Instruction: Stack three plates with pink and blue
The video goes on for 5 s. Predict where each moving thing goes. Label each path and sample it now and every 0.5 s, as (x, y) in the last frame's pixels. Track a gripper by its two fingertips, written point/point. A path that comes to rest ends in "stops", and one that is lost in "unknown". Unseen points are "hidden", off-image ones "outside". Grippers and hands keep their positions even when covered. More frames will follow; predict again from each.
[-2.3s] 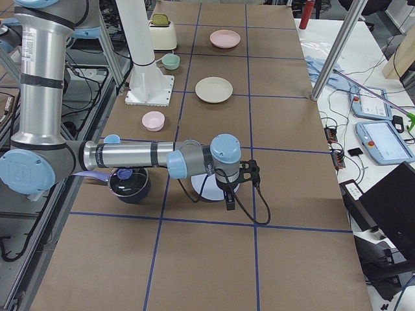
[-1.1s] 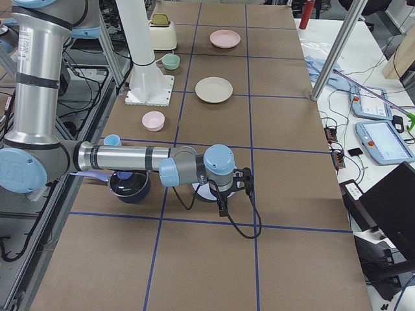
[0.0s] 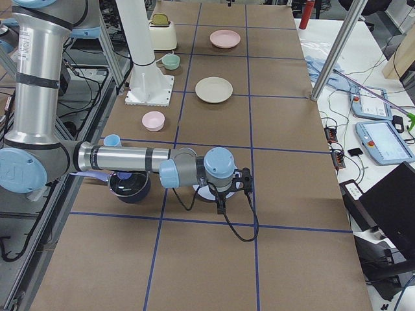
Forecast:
pink plate: (225, 39) (225, 39) (225, 39) (225, 39) (225, 39) (225, 39) (225, 40) (223, 47) (216, 62) (210, 78) (211, 81)
robot's left gripper: (233, 5)/(230, 10) (230, 14)/(227, 18) (228, 21)/(224, 24) (226, 27)/(223, 30) (225, 32)/(222, 35) (224, 35)/(223, 37) (225, 36)/(225, 37) (226, 39)/(226, 39) (218, 56)/(218, 56) (209, 73)/(209, 73) (211, 76)/(211, 76)
robot's right gripper: (220, 186)/(221, 208) (220, 185)/(221, 208) (220, 184)/(220, 206) (220, 182)/(221, 204) (220, 181)/(221, 203) (219, 181)/(220, 203) (219, 181)/(220, 202) (219, 178)/(220, 200) (218, 175)/(219, 196) stops

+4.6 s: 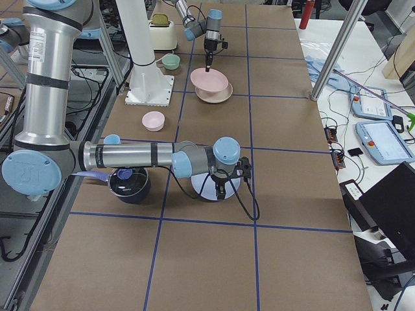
pink plate: (209, 80) (211, 81) (213, 82) (214, 89) stops
blue plate: (215, 182) (215, 182) (215, 182) (215, 182) (215, 182) (216, 180) (216, 179) (216, 178) (216, 178) (219, 168) (223, 153)
robot's left gripper: (209, 74)/(209, 74) (211, 76)/(211, 76) (213, 76)/(213, 76) (213, 75)/(214, 76) (215, 67)/(216, 68) (215, 65)/(216, 65) stops
robot's right gripper: (217, 174)/(219, 195) (217, 174)/(219, 194) (216, 173)/(219, 193) (216, 173)/(218, 193) (214, 175)/(217, 195) (215, 182)/(218, 201) (222, 188)/(223, 207) (221, 190)/(223, 206) (220, 194)/(221, 206) (222, 197)/(222, 199) (224, 186)/(224, 187)

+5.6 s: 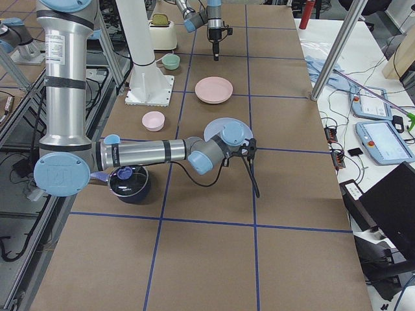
blue plate: (228, 136) (225, 110) (222, 84) (218, 82) (214, 80) (213, 87) stops
robot's left gripper: (217, 63)/(218, 63) (220, 60)/(221, 61) (229, 50)/(228, 52) (233, 43)/(232, 45) (233, 43)/(233, 45) (233, 44)/(233, 45) (233, 43)/(232, 45) (235, 34)/(232, 37) (238, 17)/(233, 21) (241, 8)/(236, 12) (242, 7)/(236, 11)
robot's right gripper: (226, 155)/(226, 156) (223, 119)/(222, 119) (213, 100)/(213, 101) (207, 94)/(207, 95) (204, 92)/(204, 92) (205, 92)/(204, 95) (212, 92)/(206, 104) (221, 118)/(215, 132) (226, 158)/(224, 176) (226, 181)/(228, 202) (226, 180)/(228, 201)

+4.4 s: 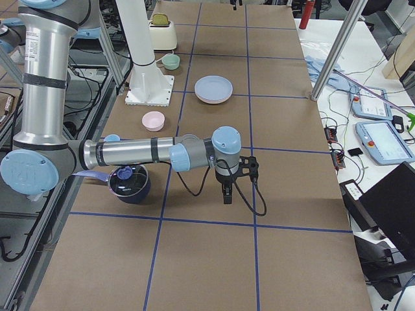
robot's right gripper: (226, 180)/(228, 201) (226, 180)/(228, 202) (230, 176)/(233, 198) (231, 175)/(233, 197) (230, 176)/(232, 197) (230, 174)/(233, 195) (231, 172)/(234, 194) (231, 172)/(234, 193) (230, 172)/(233, 193) (229, 174)/(232, 195) (227, 174)/(230, 196)

